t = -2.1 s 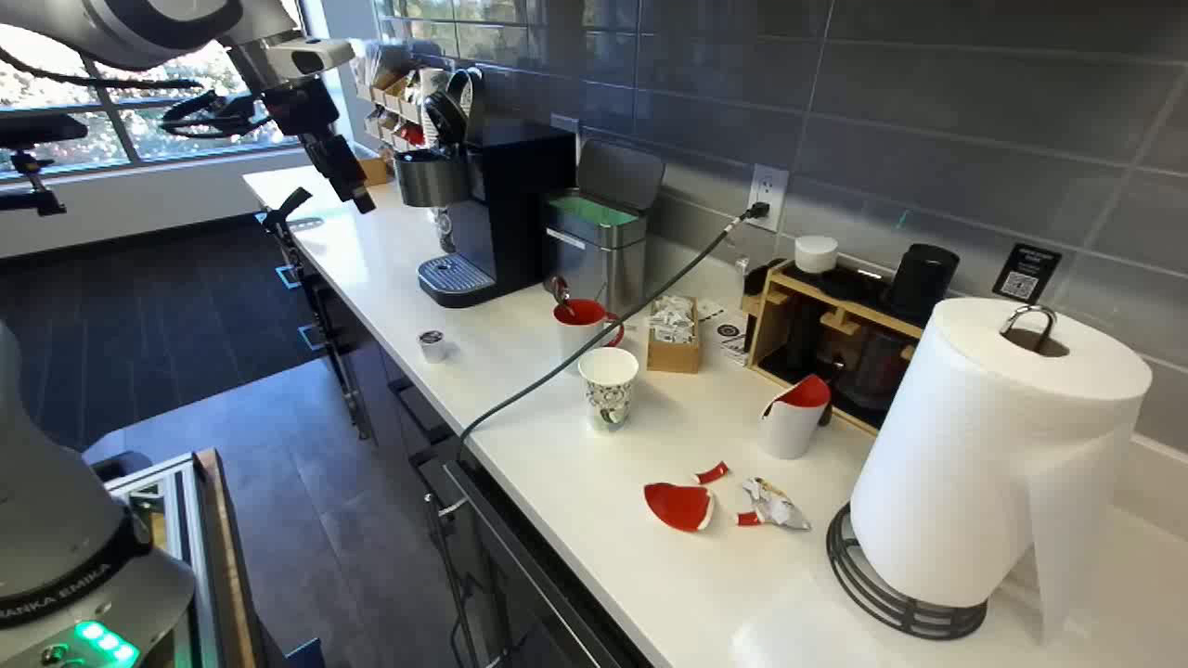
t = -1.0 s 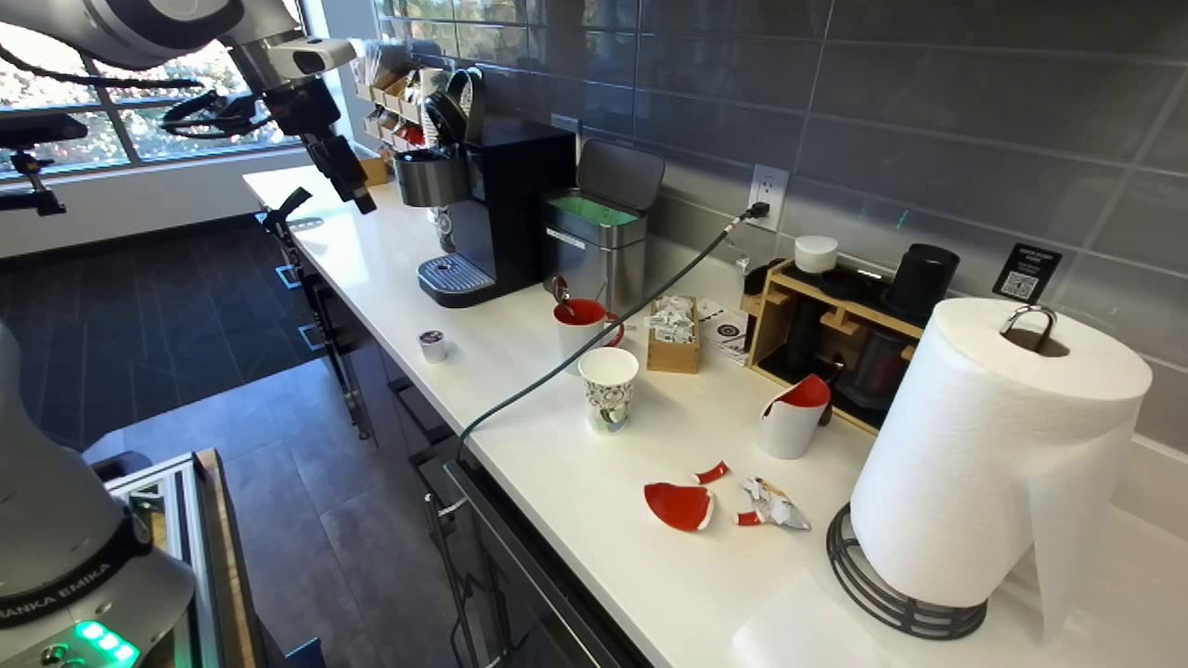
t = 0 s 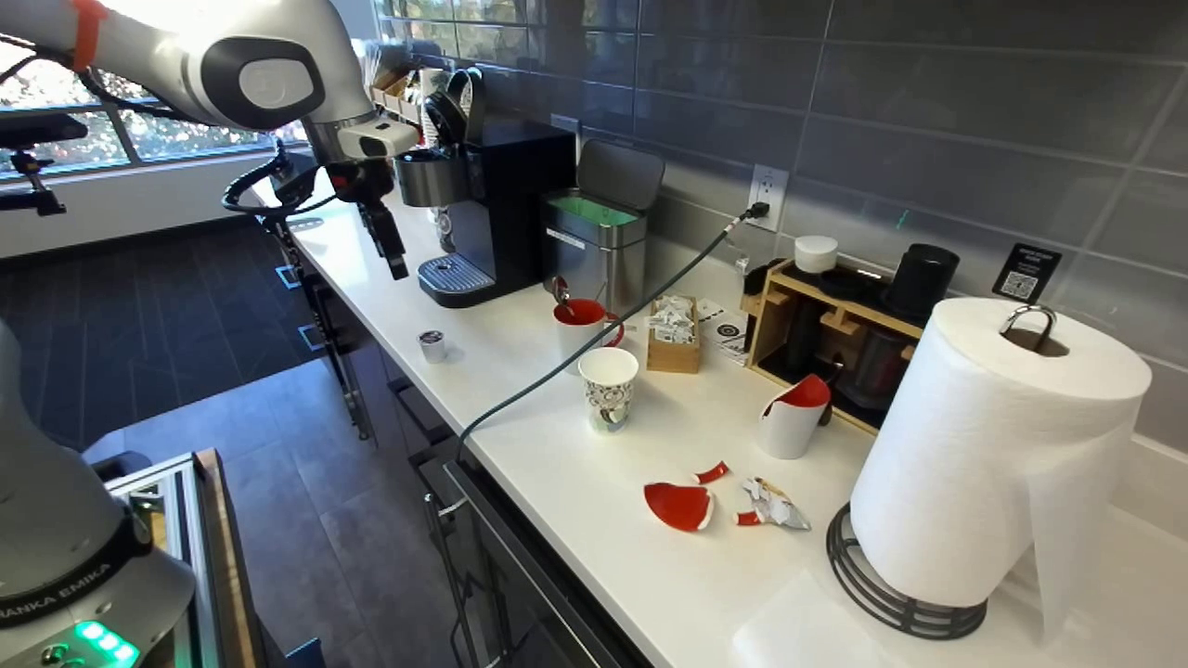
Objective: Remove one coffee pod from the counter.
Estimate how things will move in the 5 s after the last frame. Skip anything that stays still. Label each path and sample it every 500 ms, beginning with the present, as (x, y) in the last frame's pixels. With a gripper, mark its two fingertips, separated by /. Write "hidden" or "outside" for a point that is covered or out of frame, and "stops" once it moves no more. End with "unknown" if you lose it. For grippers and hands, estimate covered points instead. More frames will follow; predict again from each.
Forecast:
white coffee pod: (433, 345) (433, 345) (433, 345) (433, 345) (433, 345) (427, 331) (412, 259) (406, 183) (402, 134) (399, 6) hidden
gripper: (403, 277)/(388, 257) (433, 294)/(415, 272) (438, 337)/(419, 314) (439, 343)/(419, 322) (446, 352)/(430, 335) (438, 340)/(427, 330) (426, 259)/(414, 254) (411, 142)/(402, 140) (409, 126)/(400, 125) outside outside

